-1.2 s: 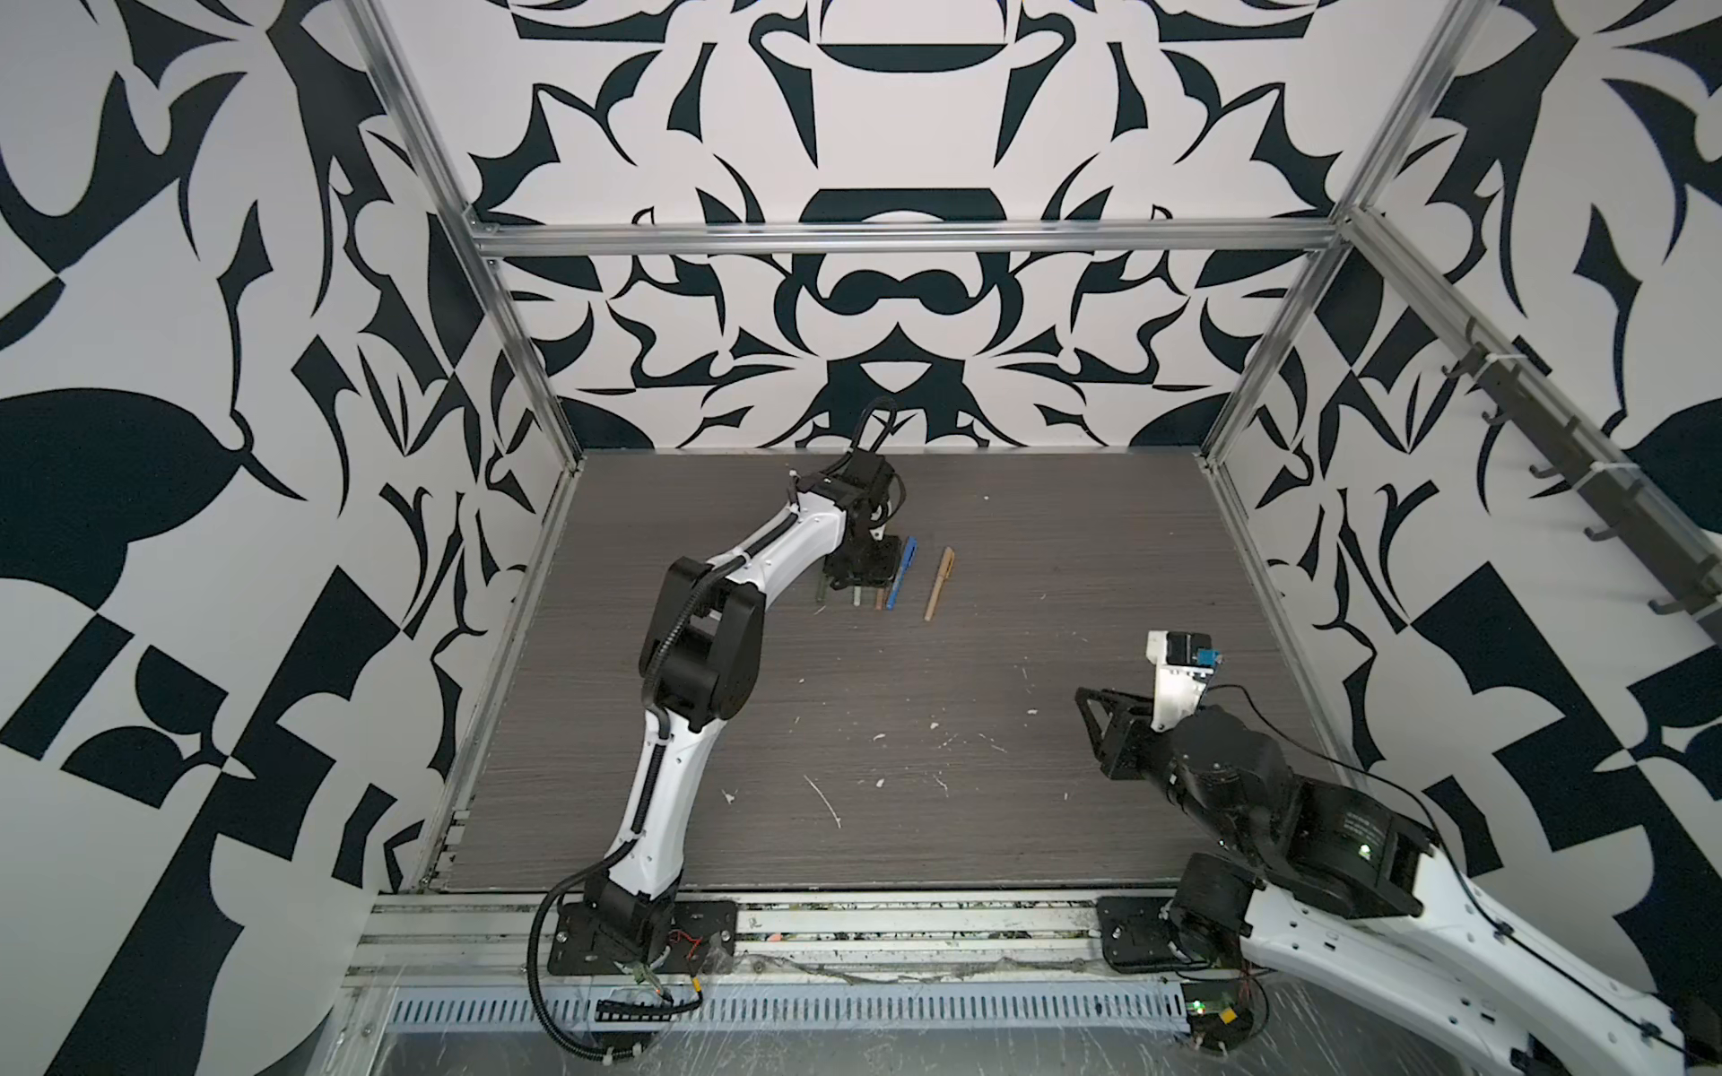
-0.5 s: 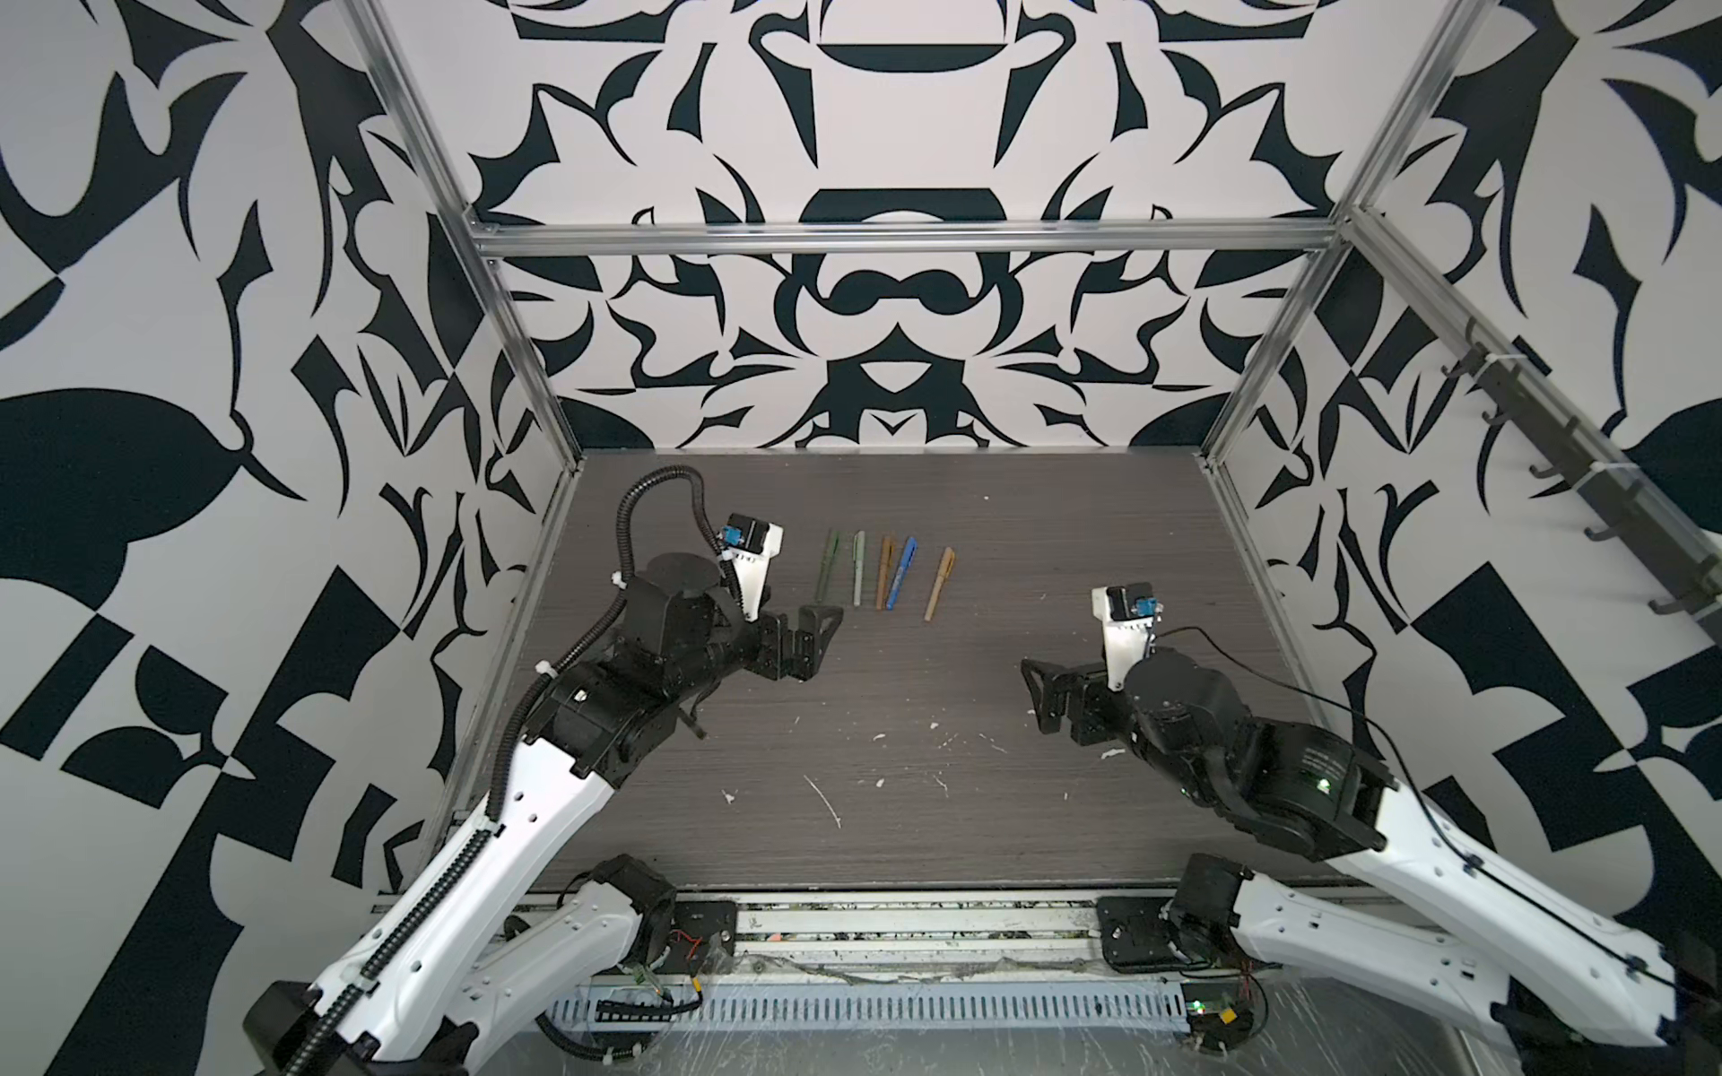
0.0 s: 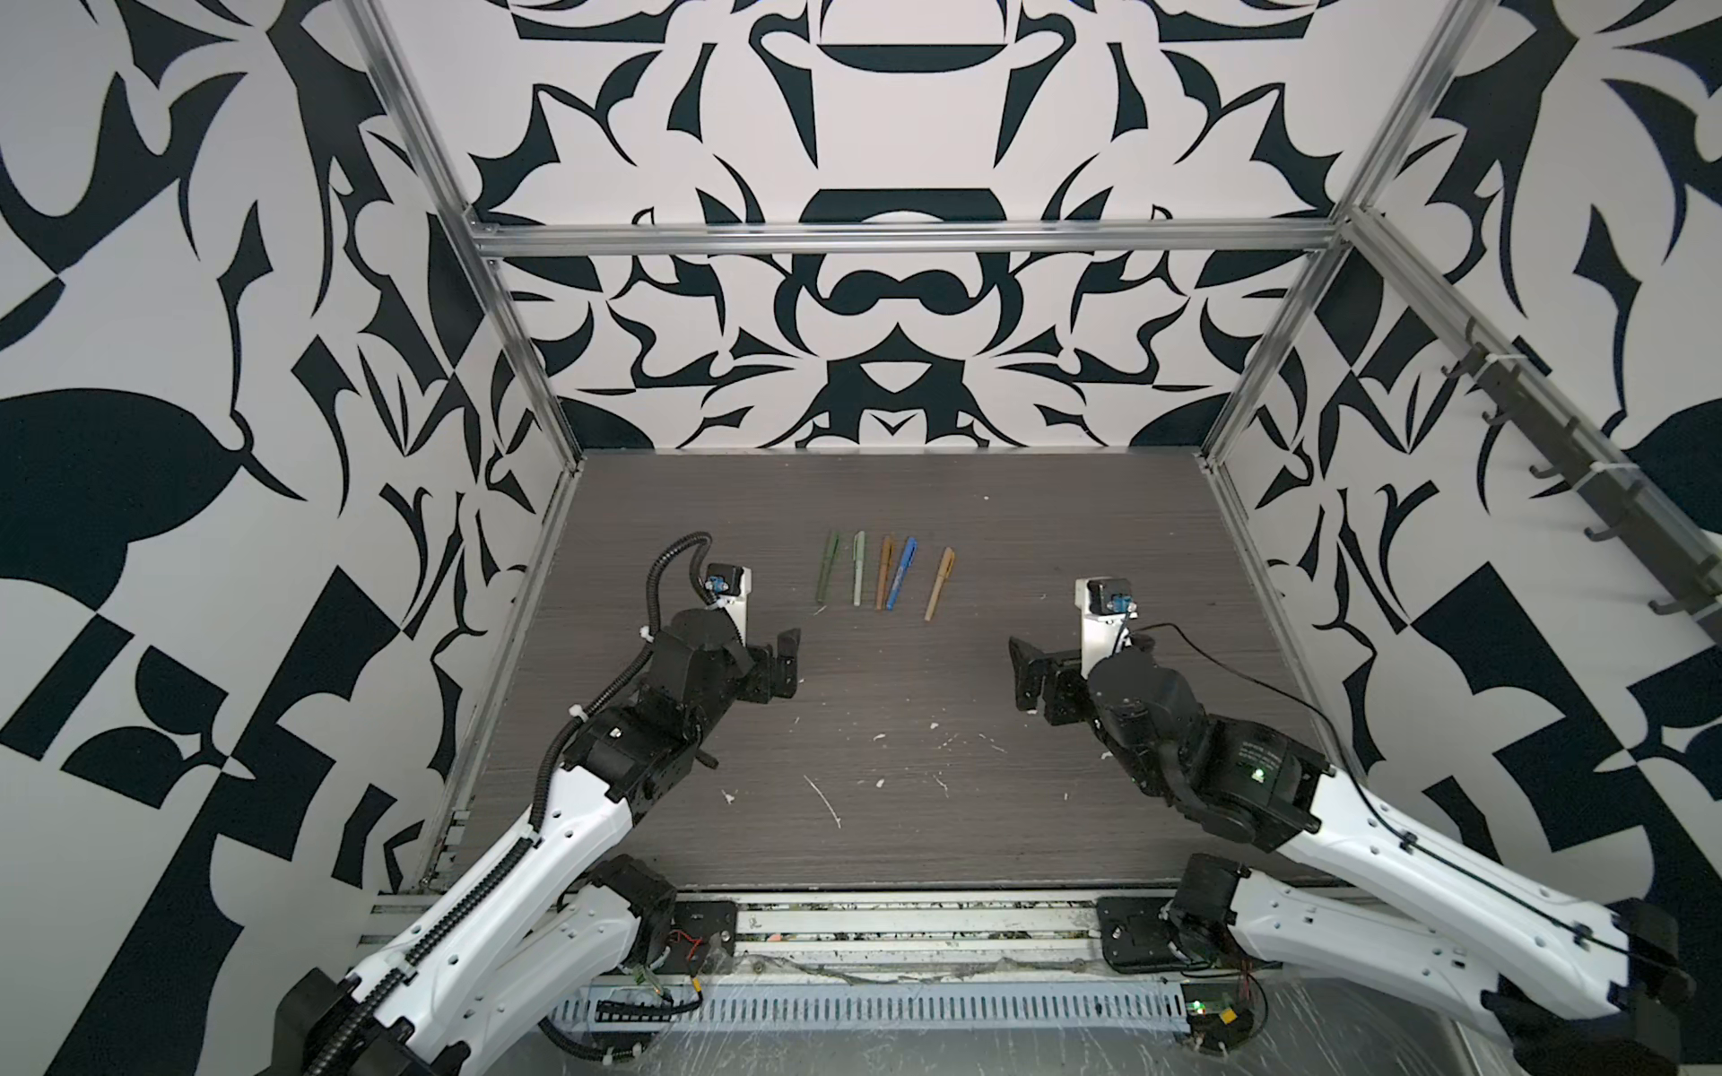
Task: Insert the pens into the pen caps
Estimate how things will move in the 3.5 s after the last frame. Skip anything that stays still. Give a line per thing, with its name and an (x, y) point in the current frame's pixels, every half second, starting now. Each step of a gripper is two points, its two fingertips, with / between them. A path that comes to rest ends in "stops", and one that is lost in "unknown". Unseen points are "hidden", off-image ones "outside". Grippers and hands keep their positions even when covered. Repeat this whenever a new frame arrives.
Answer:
robot's left gripper: (722, 625)/(794, 633) (719, 614)/(787, 632) (664, 628)/(729, 632) (662, 602)/(727, 604) stops
robot's right gripper: (1013, 641)/(1089, 631) (1013, 651)/(1087, 629) (1021, 653)/(1095, 628) (1062, 639)/(1134, 620) (1063, 662)/(1128, 648) (1098, 609)/(1166, 614) stops

